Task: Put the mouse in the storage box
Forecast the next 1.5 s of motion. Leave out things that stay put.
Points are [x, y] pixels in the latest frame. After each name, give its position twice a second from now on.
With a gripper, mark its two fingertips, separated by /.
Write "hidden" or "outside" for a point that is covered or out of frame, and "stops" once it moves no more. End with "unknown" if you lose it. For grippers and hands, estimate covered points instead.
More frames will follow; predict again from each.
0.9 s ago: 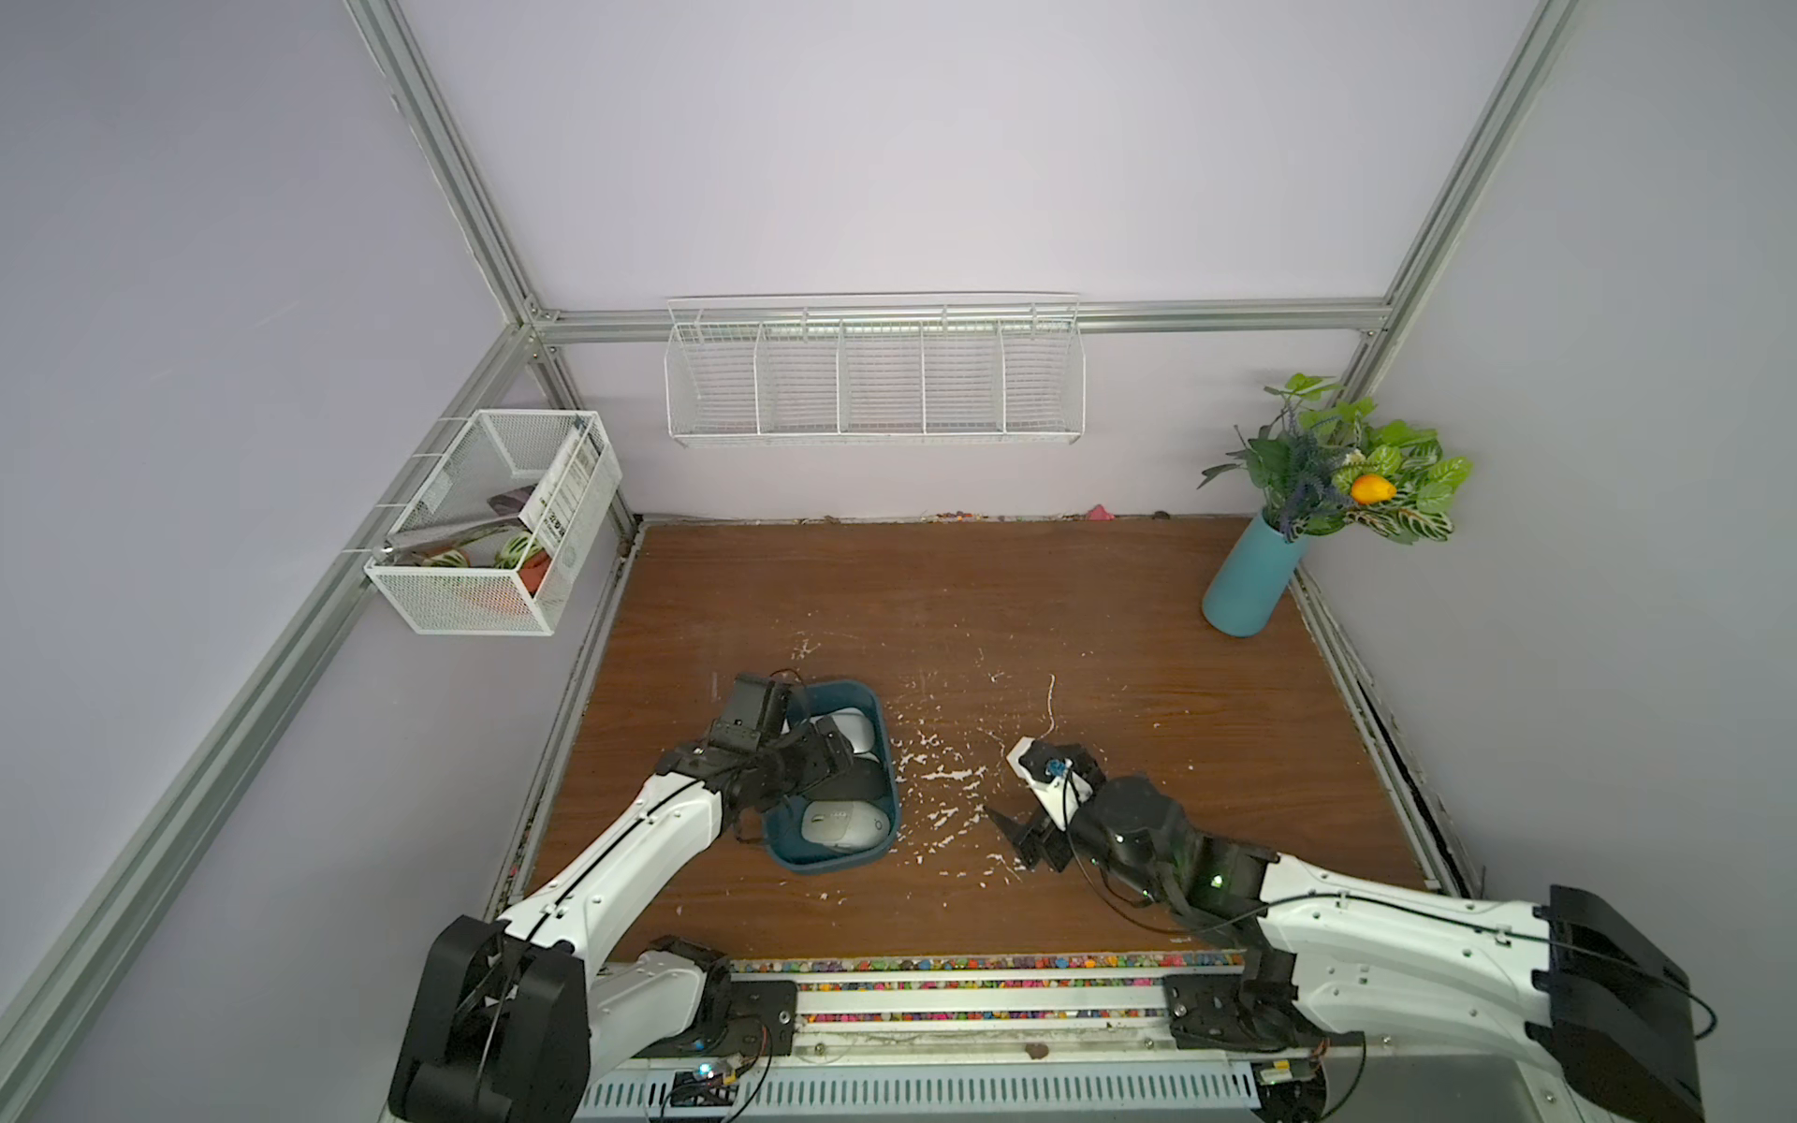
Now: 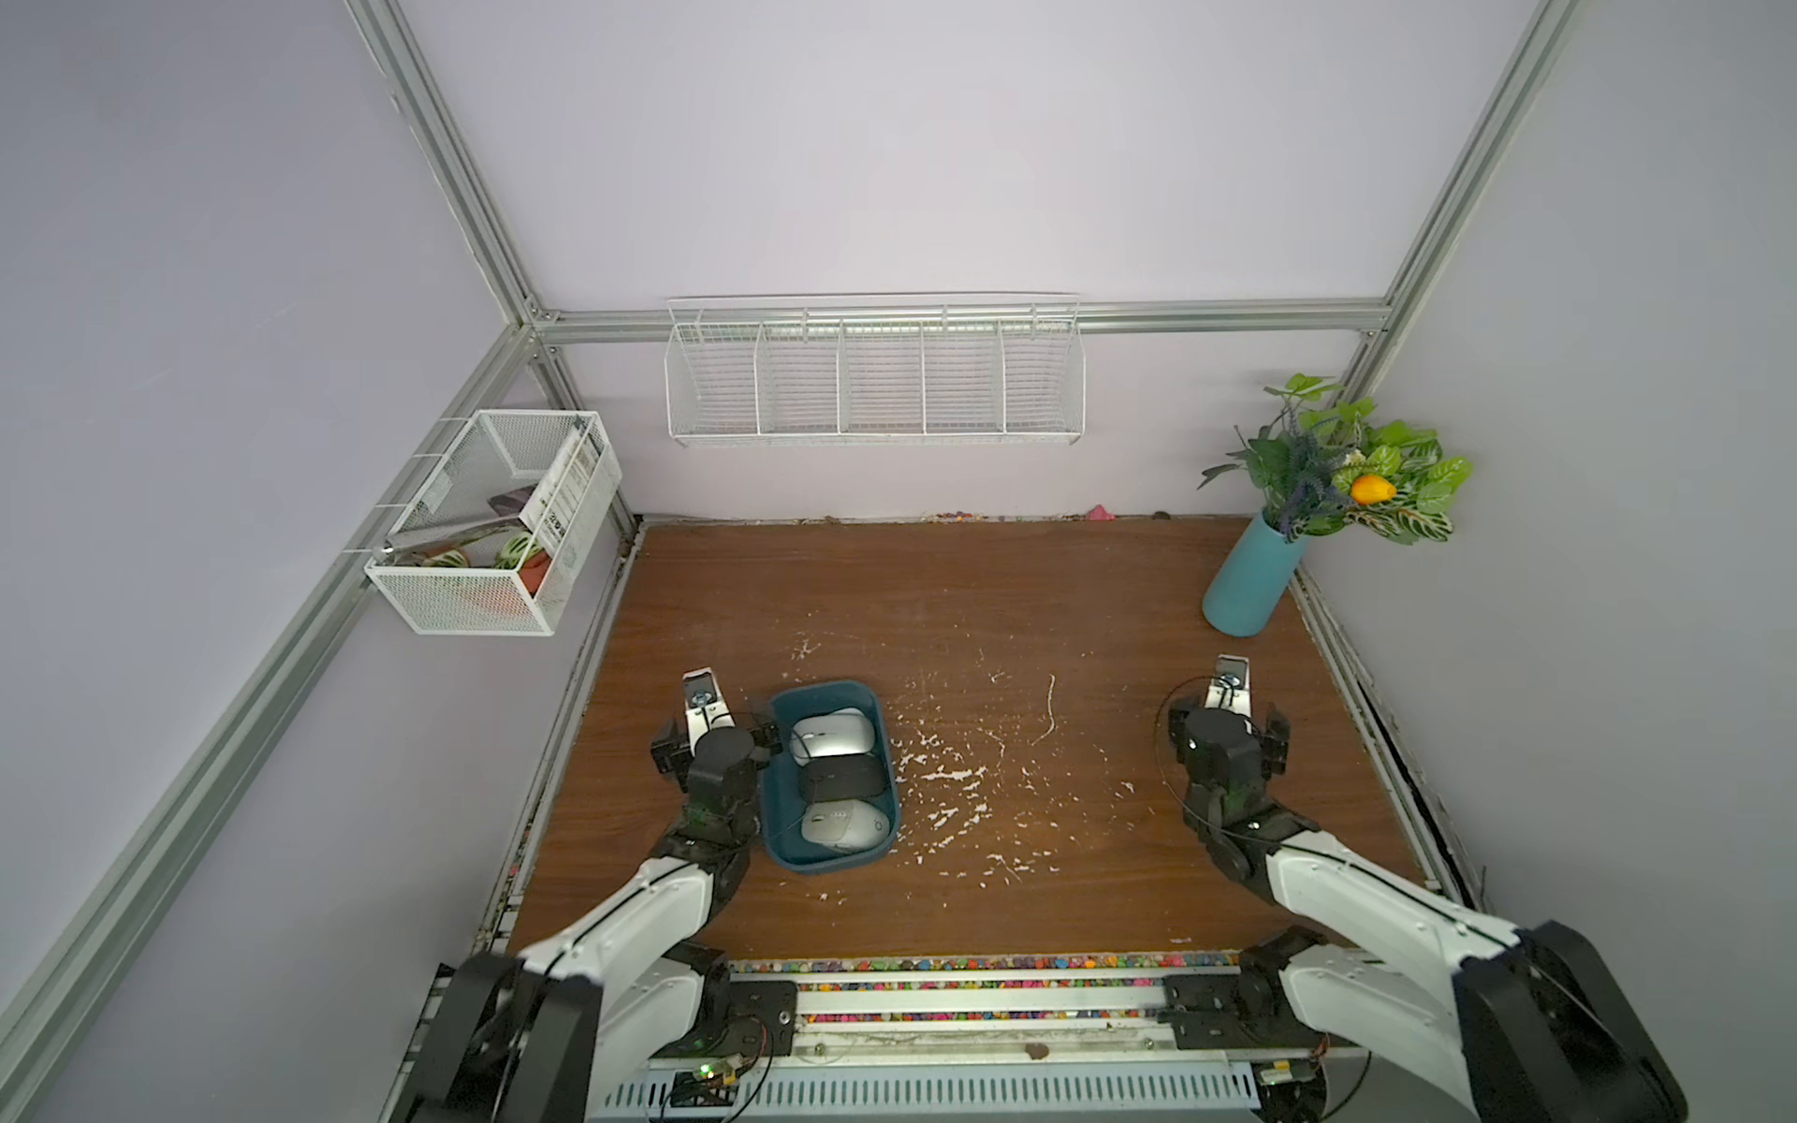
robot's left gripper: [675, 717]/[750, 697] [676, 687]/[750, 675] [671, 663]/[743, 651] [673, 664]/[744, 652]
robot's right gripper: [1203, 695]/[1270, 711] [1194, 688]/[1257, 702] [1187, 653]/[1257, 667] [1186, 654]/[1255, 668]

